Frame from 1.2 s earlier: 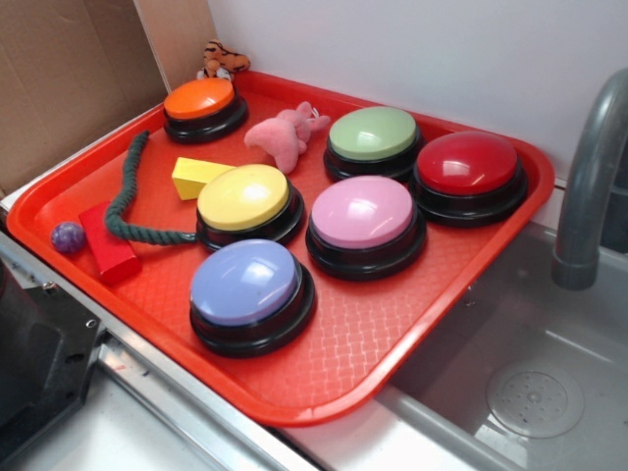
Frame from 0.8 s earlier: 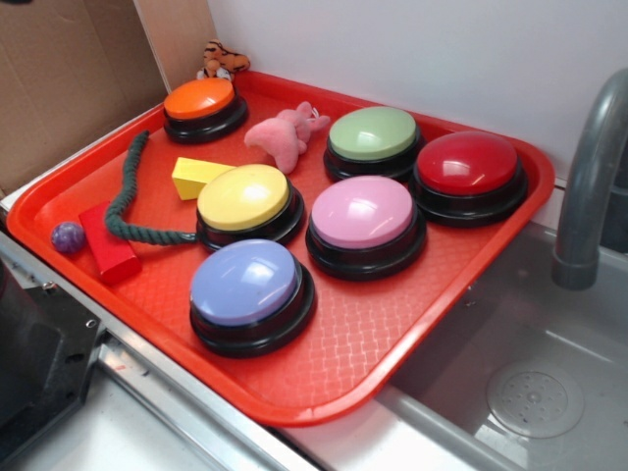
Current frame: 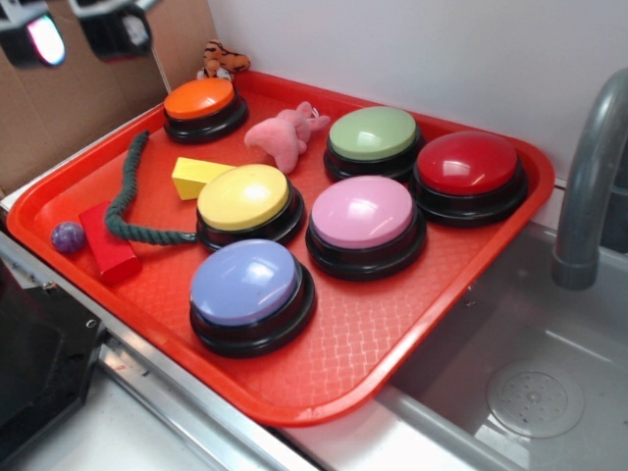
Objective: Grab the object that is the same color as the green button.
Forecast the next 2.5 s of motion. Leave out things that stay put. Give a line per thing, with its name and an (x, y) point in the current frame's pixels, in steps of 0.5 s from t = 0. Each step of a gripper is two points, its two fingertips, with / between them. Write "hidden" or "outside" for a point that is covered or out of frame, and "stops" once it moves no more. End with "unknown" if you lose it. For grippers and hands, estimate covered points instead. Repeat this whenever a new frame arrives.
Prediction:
robot's right gripper: (55, 70)/(125, 63) (76, 135)/(146, 119) (87, 184)/(152, 165) (108, 195)/(158, 177) (121, 190)/(147, 181) (125, 176)/(144, 171)

